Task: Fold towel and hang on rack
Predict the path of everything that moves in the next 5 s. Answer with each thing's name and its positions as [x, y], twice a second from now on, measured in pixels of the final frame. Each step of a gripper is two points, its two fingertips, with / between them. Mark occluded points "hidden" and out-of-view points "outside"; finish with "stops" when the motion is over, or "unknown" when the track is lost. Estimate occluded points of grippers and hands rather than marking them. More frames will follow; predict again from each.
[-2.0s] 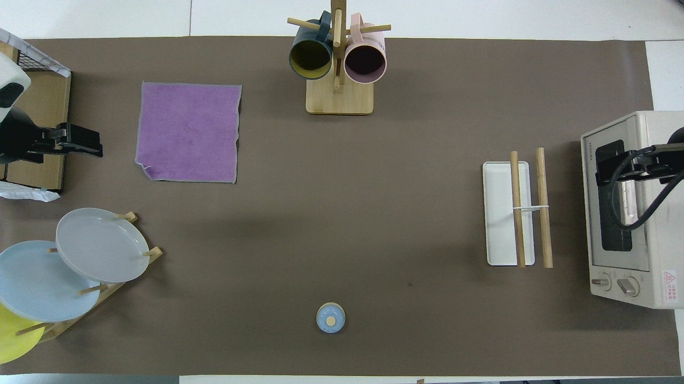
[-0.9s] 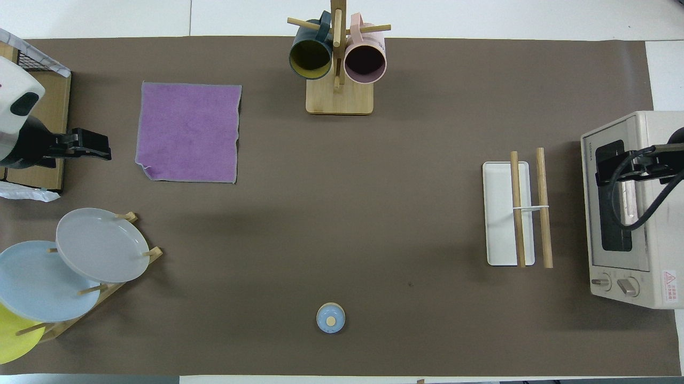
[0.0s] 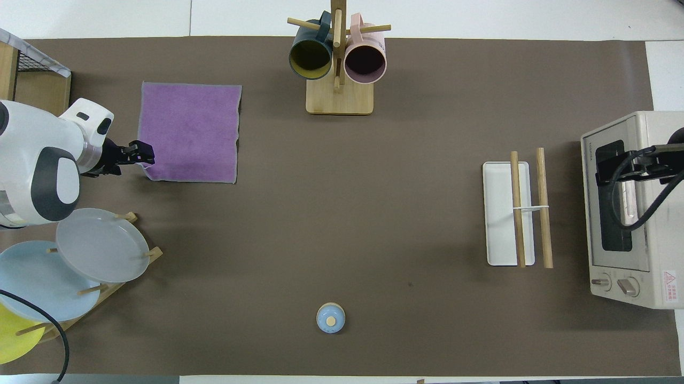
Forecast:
purple and grey towel: [189, 132] [189, 132] [189, 132] [189, 132] [189, 132] [188, 131] [198, 131] [226, 143] [233, 149] stops
robot's left gripper: [151, 159]/[119, 170] [153, 164]/[127, 174] [152, 170]/[137, 177] [147, 173]/[143, 175] [146, 174]/[145, 174] [139, 166]/[139, 166] [175, 157]/[174, 156] [255, 189]/[252, 188] [248, 184]/[215, 179] [222, 161]/[189, 171] [230, 163]/[201, 175]

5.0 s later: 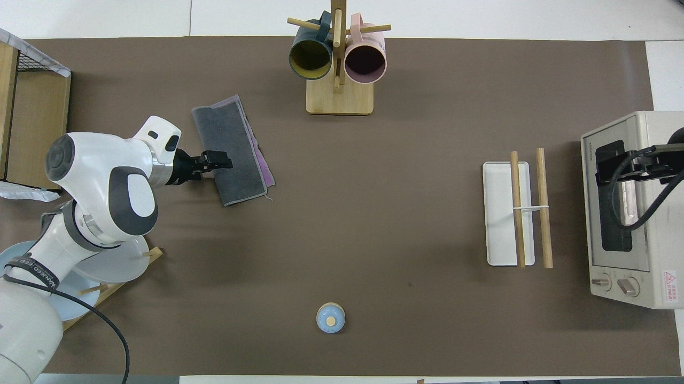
purple and grey towel: [234, 150] [234, 150] [234, 150] [234, 150] [234, 150] [233, 149] [231, 150] [230, 144] [247, 149] [268, 160] [268, 158]
robot's left gripper: [229, 163]/[200, 174] [232, 164]/[206, 175] [235, 164]/[211, 175] [234, 169]/[219, 175] [230, 172]/[228, 173] [231, 162]/[228, 164] [222, 146]/[221, 149] [224, 131]/[223, 135] [239, 129]/[241, 133] [266, 138]/[268, 142] [269, 139]/[271, 143]
robot's right gripper: [661, 176]/[601, 178] [661, 176]/[601, 178] [661, 176]/[601, 178] [661, 176]/[601, 178] [661, 176]/[601, 178] [663, 176]/[604, 178] [592, 180]/[542, 173] [459, 189]/[424, 157] [355, 166]/[347, 116] [311, 171]/[304, 121] [306, 167]/[299, 120]

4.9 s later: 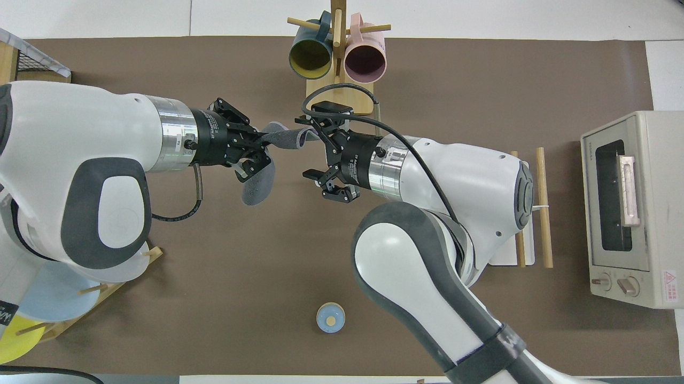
purple and grey towel: [267, 158] [269, 160] [271, 161] [294, 174] [336, 186] [407, 197] [481, 213] [531, 215] [543, 220] [550, 223] [531, 225]
robot's left gripper: [269, 139]/[270, 143] [270, 139]/[272, 142] [270, 139]/[272, 143] [264, 125]/[279, 159] [232, 114]/[245, 163] [173, 111]/[170, 161] [127, 117]/[107, 158] [111, 141]/[68, 162] [108, 159]/[57, 169] [119, 168]/[67, 175] [109, 166]/[54, 172]
robot's right gripper: [307, 170]/[300, 121] [297, 147]/[294, 128] [295, 138]/[295, 137] [296, 144]/[296, 143] [334, 167]/[333, 166] [429, 179]/[428, 179] [492, 200]/[491, 200] [565, 209]/[564, 209] [592, 216]/[591, 216] [601, 223]/[600, 223] [616, 222]/[594, 223]

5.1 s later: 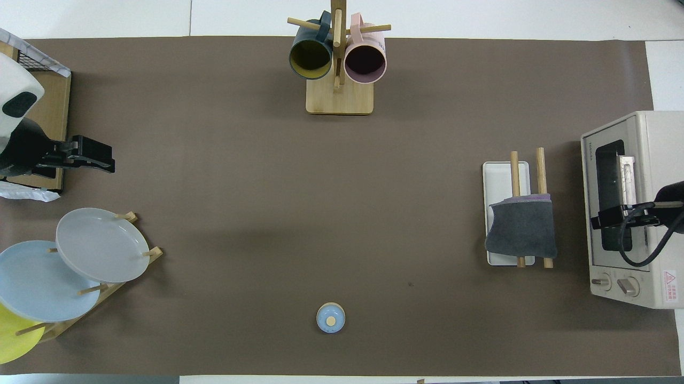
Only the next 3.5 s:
robot's right gripper: [626, 221]/[595, 222] [652, 201]/[603, 209] [658, 194]/[601, 202] [653, 180]/[595, 187] [657, 180]/[599, 185] [659, 181]/[602, 185] [660, 178]/[602, 183] [667, 172]/[607, 177]

